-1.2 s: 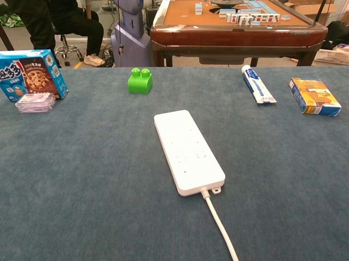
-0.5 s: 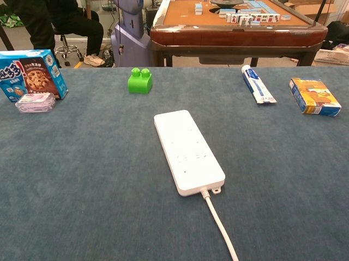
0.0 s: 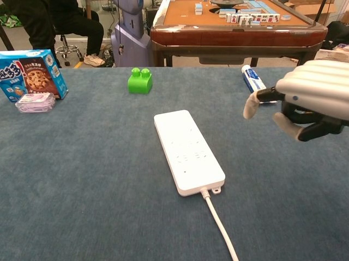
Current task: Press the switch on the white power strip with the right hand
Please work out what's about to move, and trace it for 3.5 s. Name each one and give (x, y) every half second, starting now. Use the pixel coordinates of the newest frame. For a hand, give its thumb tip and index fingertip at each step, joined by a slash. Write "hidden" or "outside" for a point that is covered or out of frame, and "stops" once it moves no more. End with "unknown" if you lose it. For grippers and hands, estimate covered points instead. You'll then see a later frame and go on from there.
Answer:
white robot hand: (275, 116)/(247, 116) (242, 133)/(219, 144) (219, 152)/(202, 162) (213, 157)/(198, 167) (211, 158)/(196, 170) (231, 144)/(213, 151) (261, 125)/(238, 124) outside

